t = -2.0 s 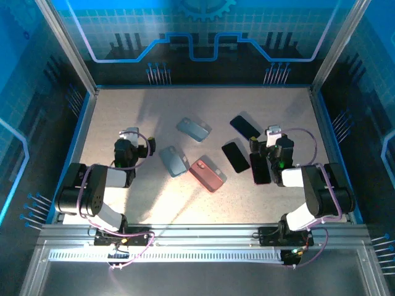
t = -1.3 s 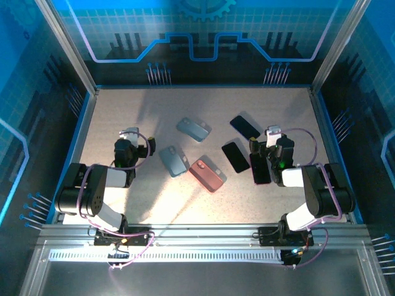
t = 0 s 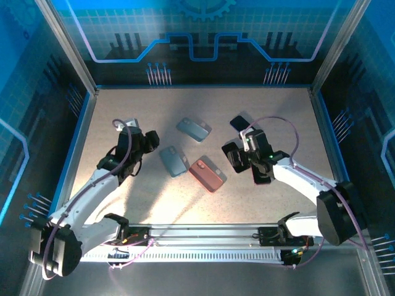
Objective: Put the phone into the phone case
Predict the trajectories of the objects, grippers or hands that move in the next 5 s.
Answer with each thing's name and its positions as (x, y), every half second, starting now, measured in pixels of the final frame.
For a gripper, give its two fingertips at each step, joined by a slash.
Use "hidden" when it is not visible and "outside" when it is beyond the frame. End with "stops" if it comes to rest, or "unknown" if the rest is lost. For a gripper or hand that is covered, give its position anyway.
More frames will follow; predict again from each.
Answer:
robot's left gripper: (138, 140)/(153, 135) (141, 146)/(156, 141) (141, 147)/(156, 141) (141, 147)/(156, 141) (142, 147)/(157, 142) (148, 149)/(161, 145) (152, 150)/(164, 146) (168, 156)/(179, 154) (173, 158)/(184, 156) stops
robot's right gripper: (233, 154)/(254, 148) (226, 159)/(246, 154) (226, 162)/(245, 158) (225, 167)/(244, 164) (227, 165)/(246, 161) (226, 164)/(243, 159) (227, 163)/(239, 159) (225, 159)/(236, 154) (228, 162)/(244, 157) (227, 160)/(243, 155) (226, 158)/(244, 154)

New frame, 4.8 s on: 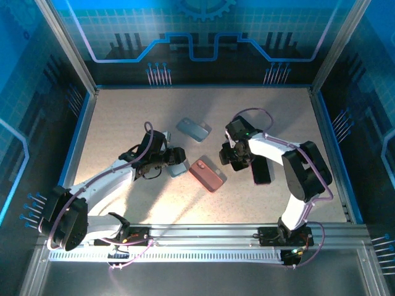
black phone with white edges: (235, 155) (235, 155) (234, 155) (233, 155) (233, 155) (231, 156) (229, 155) (227, 156) (225, 157) (224, 158) (222, 160)
robot's left gripper: (172, 158)/(183, 155) (172, 158)/(183, 155) (171, 158)/(182, 155) (171, 158)/(182, 155) (171, 158)/(182, 155) (172, 158)/(182, 155) (183, 153)/(193, 151) (202, 153)/(211, 151) (208, 152)/(216, 149) (211, 151)/(217, 148) (216, 149)/(216, 149)
robot's right gripper: (226, 160)/(242, 155) (228, 158)/(246, 155) (227, 160)/(245, 157) (226, 164)/(243, 160) (224, 159)/(241, 155) (226, 159)/(239, 156) (225, 157)/(237, 153) (221, 157)/(232, 154) (219, 160)/(230, 156) (217, 161)/(229, 157) (216, 160)/(226, 157)

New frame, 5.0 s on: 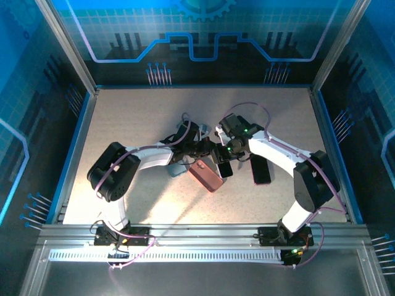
black phone with white edges: (222, 160) (220, 150) (213, 140) (210, 135) (214, 135) (215, 136) (216, 139) (221, 139) (229, 136) (234, 133) (238, 131)
robot's left gripper: (216, 149)/(216, 149) (214, 144)/(215, 143) (201, 130)/(202, 130) (201, 126)/(201, 125) (203, 130)/(203, 129) (201, 131)/(203, 129) (198, 139)/(204, 133) (184, 138)/(192, 131) (186, 127)/(194, 123) (192, 137)/(199, 135) (199, 141)/(204, 139)
robot's right gripper: (216, 160)/(226, 157) (219, 158)/(232, 155) (225, 154)/(237, 157) (222, 142)/(231, 148) (222, 138)/(227, 142) (226, 136)/(228, 138) (227, 138)/(228, 139) (233, 142)/(234, 142) (242, 136)/(243, 137) (246, 133)/(247, 134) (251, 132)/(251, 132)

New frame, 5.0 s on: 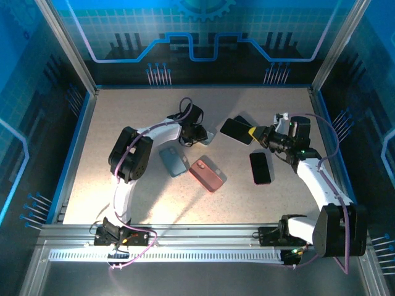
black phone with white edges: (238, 131) (237, 136) (228, 145) (217, 145) (208, 145) stops
light blue phone case: (198, 134) (206, 147) stops
robot's left gripper: (199, 141)/(204, 139) (208, 154)/(213, 152) (192, 137)/(197, 134) (181, 138)/(182, 137) (183, 142)/(184, 142) (187, 145)/(187, 145) stops
robot's right gripper: (251, 132)/(251, 132) (250, 136)/(251, 137) (241, 143)/(241, 143) (224, 148)/(224, 148) (218, 142)/(219, 143) (217, 142)/(218, 143) (219, 145)/(220, 145) (218, 145)/(219, 145) stops

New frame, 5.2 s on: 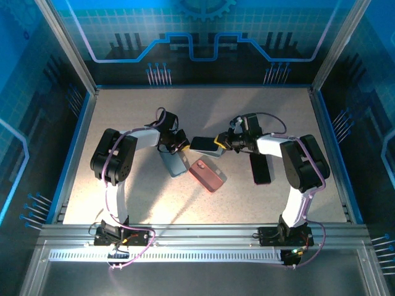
black phone with white edges: (205, 145) (206, 145) (206, 146) (208, 147) (211, 148) stops
robot's left gripper: (189, 147)/(189, 147) (189, 146)/(189, 146) (189, 147)/(189, 146) (190, 146)/(190, 146) (193, 147)/(193, 147) (195, 147)/(195, 147) stops
robot's right gripper: (215, 142)/(216, 143) (216, 142)/(218, 144) (215, 143)/(219, 146) (214, 145)/(222, 150) (214, 146)/(225, 151) (215, 147)/(228, 152) (216, 148)/(231, 153) (217, 146)/(232, 150) (227, 156)/(228, 156) (227, 158)/(228, 158) (230, 158)/(231, 158)

